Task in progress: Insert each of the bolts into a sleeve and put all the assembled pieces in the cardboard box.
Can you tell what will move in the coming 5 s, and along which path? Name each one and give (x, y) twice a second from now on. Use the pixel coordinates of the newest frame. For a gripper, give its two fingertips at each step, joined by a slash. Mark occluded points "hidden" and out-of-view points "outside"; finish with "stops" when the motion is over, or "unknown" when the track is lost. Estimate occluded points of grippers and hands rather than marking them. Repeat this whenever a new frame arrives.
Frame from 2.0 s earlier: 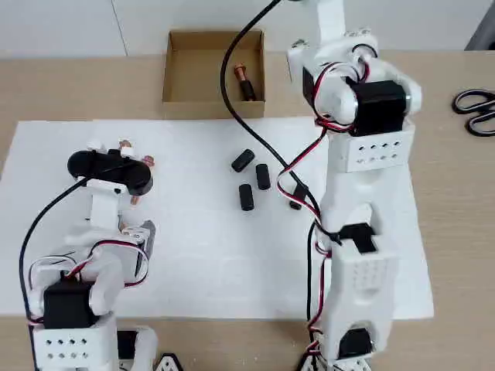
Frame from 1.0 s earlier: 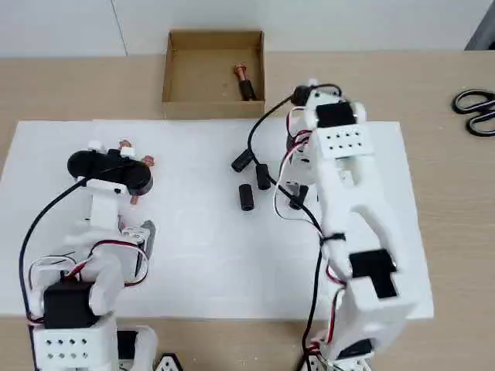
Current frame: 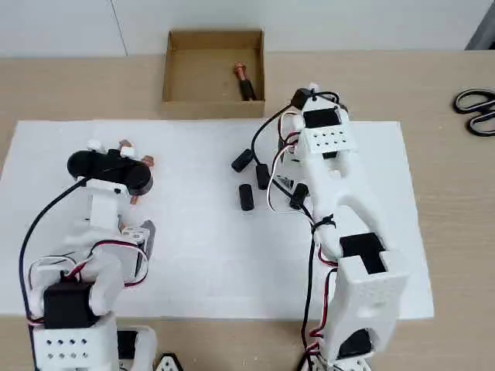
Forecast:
black sleeve: (299, 196) (299, 196) (299, 196) (301, 197) hidden hidden hidden (315, 165) stops
copper bolt: (142, 179) (142, 179) (142, 179) (142, 179) (142, 179) (142, 179) (142, 179) (142, 179) (142, 179) (138, 170) (146, 156)
left gripper: (142, 224)/(150, 223) (142, 224)/(150, 223) (142, 224)/(150, 223) (142, 224)/(150, 223) (132, 216)/(141, 214) (115, 202)/(126, 201) (111, 188)/(125, 188) (126, 176)/(144, 177) (135, 170)/(153, 172) (134, 164)/(147, 166) (143, 147)/(153, 149)
right gripper: (282, 181)/(311, 190) (283, 186)/(310, 195) (285, 190)/(310, 199) (291, 192)/(310, 200) (297, 183)/(313, 187) (302, 165)/(319, 167) (306, 156)/(322, 155) (306, 159)/(323, 158) stops

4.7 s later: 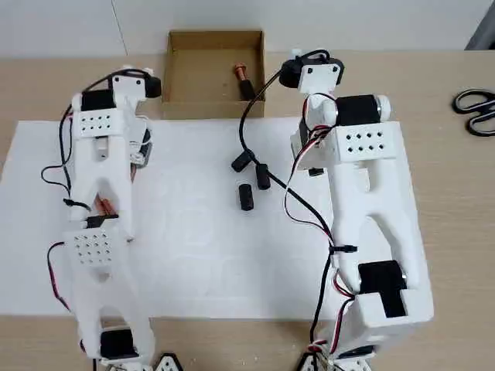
black sleeve: (315, 165) (315, 165) hidden hidden (262, 180) (258, 204) (254, 210) stops
copper bolt: (135, 164) (153, 151) (139, 148) (141, 140) (175, 138) (228, 147) (238, 153) (239, 154) (242, 163) (243, 176) (247, 191)
left gripper: (132, 161)/(142, 163) (151, 138)/(161, 140) (135, 139)/(146, 140) (136, 138)/(150, 137) (170, 140)/(185, 139) (223, 149)/(237, 148) (233, 154)/(247, 153) (233, 154)/(247, 154) (237, 163)/(251, 162) (237, 176)/(251, 176) (241, 192)/(254, 193)
right gripper: (306, 161)/(323, 158) (306, 161)/(323, 158) (314, 148)/(333, 145) (279, 159)/(297, 152) (254, 185)/(272, 175) (249, 209)/(267, 198) (244, 216)/(262, 204) stops

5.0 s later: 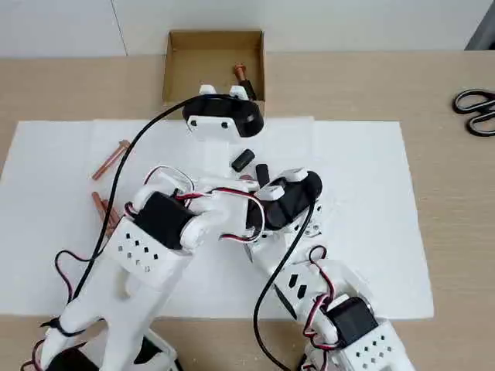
black sleeve: (255, 213) hidden (264, 202) (268, 165) (251, 69) (231, 60) hidden hidden (210, 101) stops
copper bolt: (247, 191) (254, 197) (261, 196) (265, 159) (254, 64) hidden hidden hidden (197, 99) stops
left gripper: (241, 192)/(254, 193) (240, 198)/(266, 201) (195, 192)/(237, 199) (121, 172)/(168, 170) (103, 172)/(151, 167) stops
right gripper: (246, 217)/(264, 206) (250, 216)/(268, 206) (254, 207)/(272, 196) (259, 170)/(277, 160) (243, 74)/(259, 65) (224, 66)/(240, 59) (224, 78)/(243, 70) (233, 83)/(254, 76) (248, 83)/(269, 80) (262, 86)/(286, 83) (263, 95)/(288, 92)

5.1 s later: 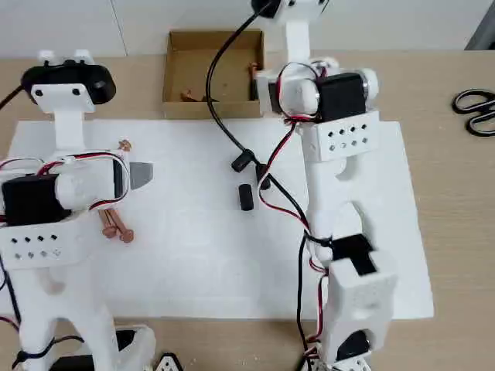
black sleeve: (263, 176) (263, 176) (263, 176) (263, 176) (276, 171) (292, 164) (306, 158) (306, 158) (306, 158) (301, 159) (299, 160)
left gripper: (105, 175)/(152, 170) (108, 180)/(154, 177) (109, 181)/(155, 179) (109, 181)/(155, 179) (104, 182)/(147, 183) (97, 183)/(136, 188) (92, 179)/(128, 188) (98, 155)/(124, 169) (104, 156)/(125, 170) (108, 157)/(121, 167) (113, 151)/(123, 158)
right gripper: (262, 97)/(288, 94) (250, 150)/(274, 148) (242, 169)/(267, 165) (248, 176)/(270, 171) (264, 170)/(284, 166) (282, 162)/(301, 159) (297, 155)/(314, 153) (297, 155)/(314, 153) (297, 155)/(314, 153) (292, 157)/(310, 154) (289, 158)/(307, 155)

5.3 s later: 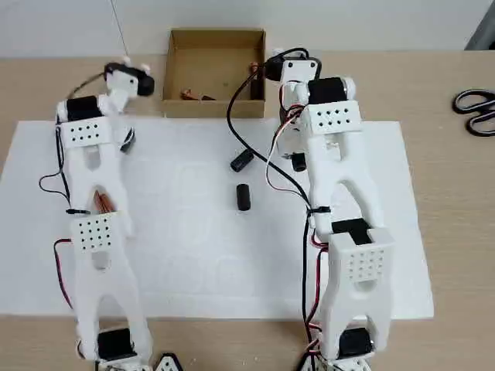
black sleeve: (299, 160) (298, 142) hidden (327, 161) (301, 183) (275, 206) (269, 207) (263, 210) (261, 214) hidden hidden
copper bolt: hidden hidden (87, 84) (118, 120) (167, 127) (216, 134) (232, 141) (244, 150) (247, 156) (252, 165) (254, 172)
left gripper: (116, 145)/(126, 151) (94, 94)/(106, 94) (82, 87)/(97, 85) (112, 126)/(129, 122) (161, 133)/(177, 131) (210, 140)/(224, 139) (226, 147)/(240, 147) (237, 153)/(251, 154) (241, 158)/(254, 158) (246, 169)/(259, 169) (249, 176)/(262, 178)
right gripper: (289, 158)/(307, 155) (288, 139)/(306, 137) (306, 141)/(327, 138) (314, 165)/(338, 156) (289, 186)/(311, 177) (265, 208)/(284, 198) (258, 209)/(277, 199) (252, 213)/(271, 202) (251, 218)/(268, 206) stops

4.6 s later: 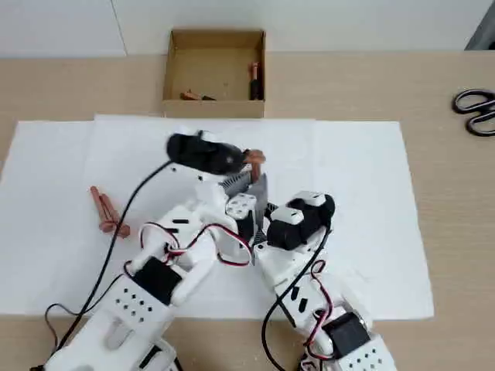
black sleeve: hidden hidden hidden hidden hidden (261, 216) (273, 210) (255, 104) hidden hidden hidden
copper bolt: (254, 169) (254, 172) (254, 185) (255, 195) (255, 206) (259, 209) (271, 203) hidden hidden hidden hidden
left gripper: (249, 174)/(262, 175) (249, 177)/(262, 179) (248, 189)/(262, 191) (247, 192)/(267, 196) (247, 195)/(272, 201) (224, 169)/(262, 172) (123, 144)/(160, 130) (120, 153)/(157, 139) (118, 158)/(155, 145) stops
right gripper: (251, 219)/(270, 207) (251, 219)/(270, 207) (251, 219)/(270, 207) (251, 219)/(270, 207) (251, 220)/(270, 207) (249, 220)/(269, 206) (262, 213)/(282, 202) (246, 108)/(264, 99) (234, 54)/(249, 46) (227, 70)/(241, 61) (225, 78)/(244, 66)

